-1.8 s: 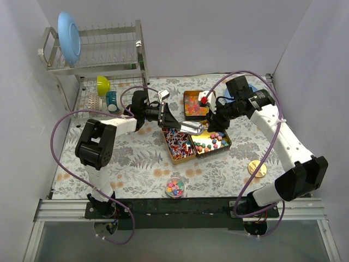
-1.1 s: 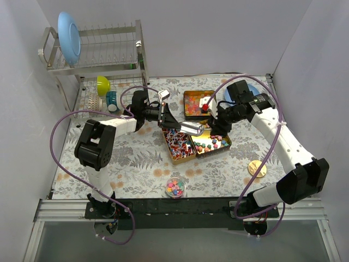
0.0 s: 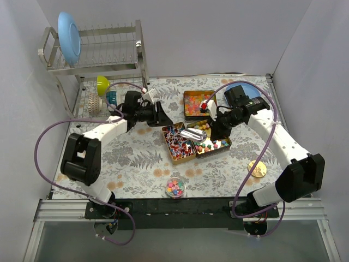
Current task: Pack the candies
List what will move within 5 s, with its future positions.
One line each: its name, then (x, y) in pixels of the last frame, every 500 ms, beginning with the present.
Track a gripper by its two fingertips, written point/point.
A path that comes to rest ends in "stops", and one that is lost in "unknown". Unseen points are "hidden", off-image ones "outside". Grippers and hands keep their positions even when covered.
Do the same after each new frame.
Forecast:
metal scoop: (196, 135) (201, 129) (207, 133) (210, 137) (209, 143) (213, 144) (210, 143) (206, 145) (201, 145) (198, 146) (197, 144)
gold tin of lollipops: (178, 143) (178, 143) (191, 141) (192, 141) (193, 142) (195, 144) (197, 145) (197, 147) (197, 148) (198, 150) (198, 151)
tin of pastel star candies: (209, 139) (209, 139) (223, 137) (225, 136) (226, 135) (225, 135) (224, 135) (222, 136) (221, 136) (222, 135) (224, 133)
robot's left gripper: (169, 124)/(173, 123) (166, 150)/(167, 150) (186, 155)/(186, 155) (176, 136)/(177, 137) (167, 130)/(168, 131) (175, 132)/(176, 132) (177, 134)/(178, 134) (177, 138)/(178, 138) (177, 138)/(178, 138) (172, 137)/(174, 137) (165, 133)/(168, 133)
robot's right gripper: (211, 139)/(211, 138) (213, 134)/(214, 133) (219, 137)/(220, 136) (224, 140)/(224, 139) (221, 140)/(221, 139) (223, 141)/(223, 140) (221, 142)/(221, 141) (217, 147)/(217, 146) (207, 147)/(207, 146) (208, 155)/(208, 154) (209, 156)/(209, 155)

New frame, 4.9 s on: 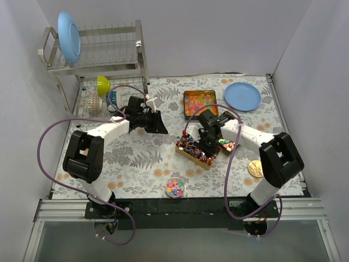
metal scoop: (197, 145) (196, 141) (194, 139) (193, 165) (190, 175) (186, 181) (178, 185) (179, 182) (199, 146) (217, 118) (222, 115)
robot's left gripper: (166, 133)/(168, 133) (164, 132)/(167, 133) (159, 135)/(163, 136) (143, 137)/(149, 138) (136, 138)/(143, 139) (133, 135)/(140, 136) (133, 134)/(141, 135) (135, 133)/(142, 134) (147, 125)/(153, 127) (173, 113)/(181, 114) (178, 114)/(186, 113)
robot's right gripper: (208, 155)/(208, 155) (212, 154)/(212, 153) (208, 147)/(209, 146) (211, 161)/(211, 160) (210, 166)/(209, 165) (208, 164)/(208, 163) (208, 158)/(207, 157) (207, 156)/(206, 155) (219, 144)/(219, 143) (236, 128)/(236, 128) (241, 128)/(241, 127)

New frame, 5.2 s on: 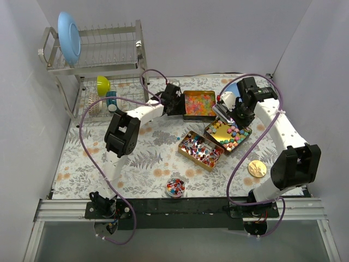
metal scoop: (224, 115) (222, 110) (219, 108) (215, 111) (211, 116) (202, 124) (200, 120) (197, 115) (202, 113) (203, 114) (200, 119)
gold tin of lollipops: (201, 151) (201, 151) (201, 152) (199, 155) stops
square tin of orange gummy candies: (200, 105) (191, 111) (187, 118) (191, 123) (191, 126) stops
robot's left gripper: (177, 114)/(184, 113) (170, 121)/(177, 120) (169, 128)/(173, 128) (173, 131)/(178, 132) (173, 127)/(179, 128) (187, 121)/(188, 121) (187, 119)/(187, 119) (172, 124)/(172, 124) (163, 140)/(163, 140) (169, 142)/(170, 142) (173, 144)/(174, 144)
robot's right gripper: (241, 128)/(241, 127) (238, 123)/(238, 123) (235, 120)/(235, 119) (232, 121)/(232, 121) (230, 124)/(230, 124) (221, 129)/(221, 128) (217, 122)/(217, 121) (213, 118)/(213, 117) (218, 108)/(218, 107) (214, 107)/(213, 106) (214, 109)/(213, 108)

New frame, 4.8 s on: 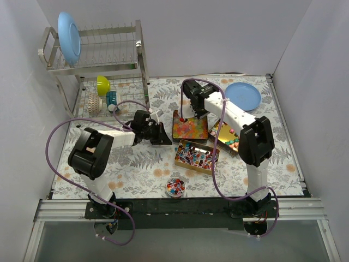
metal scoop: (201, 115) (198, 124) (199, 129) (197, 131) (194, 130) (191, 129) (188, 126) (187, 121) (187, 155) (184, 178) (180, 183)
robot's left gripper: (172, 144)/(172, 143) (175, 145)/(176, 145) (176, 148)/(176, 148) (176, 148)/(177, 148) (176, 147)/(177, 147) (172, 145)/(172, 145) (169, 149)/(170, 149) (162, 146)/(162, 146) (148, 138)/(148, 138) (141, 136)/(141, 136) (138, 137)/(139, 137)
robot's right gripper: (214, 104)/(213, 104) (211, 111)/(210, 110) (213, 117)/(213, 116) (212, 128)/(211, 127) (204, 131)/(204, 131) (204, 134)/(204, 133) (204, 133)/(204, 132) (204, 126)/(204, 126) (206, 146)/(205, 145) (205, 157)/(204, 157) (204, 158)/(203, 158)

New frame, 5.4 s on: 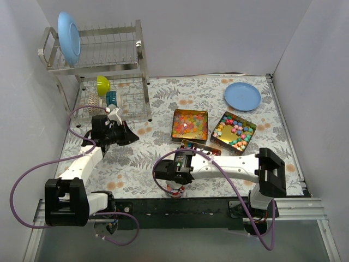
metal scoop: (177, 186) hidden (240, 115) (251, 120) (260, 125) stops
robot's left gripper: (138, 138)/(139, 138) (138, 137)/(139, 137) (144, 132)/(147, 132) (159, 139)/(165, 141) (155, 142)/(164, 144) (158, 140)/(166, 142) (158, 142)/(166, 144) (156, 145)/(164, 147) (156, 146)/(164, 147) (155, 149)/(163, 151) (155, 151)/(163, 153)
robot's right gripper: (199, 154)/(198, 153) (199, 152)/(198, 152) (242, 128)/(243, 127) (269, 134)/(270, 134) (266, 140)/(268, 139) (262, 145)/(270, 139) (259, 173)/(255, 156) (261, 176)/(256, 159) (260, 175)/(255, 160) (259, 172)/(254, 155) (259, 176)/(253, 159)

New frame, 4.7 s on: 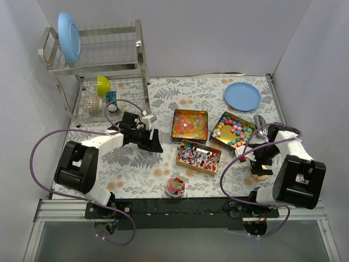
round gold lid: (259, 172) (259, 172) (259, 173) (260, 174) (260, 174) (260, 174) (261, 174) (262, 174) (251, 169) (225, 156) (205, 145)
robot's left gripper: (155, 149)/(163, 151) (155, 151)/(163, 153) (155, 151)/(163, 152) (155, 150)/(163, 152) (156, 150)/(163, 152) (157, 149)/(164, 150) (155, 142)/(162, 142) (156, 140)/(163, 140) (156, 140)/(163, 140) (151, 137)/(158, 136) (137, 133)/(146, 133)
robot's right gripper: (258, 175)/(253, 158) (260, 177)/(254, 160) (262, 178)/(256, 163) (261, 172)/(256, 155) (262, 179)/(257, 162) (261, 178)/(257, 161) (260, 178)/(258, 160) (259, 185)/(257, 166) (259, 182)/(257, 166) (258, 152)/(258, 135) (205, 159)/(197, 142)

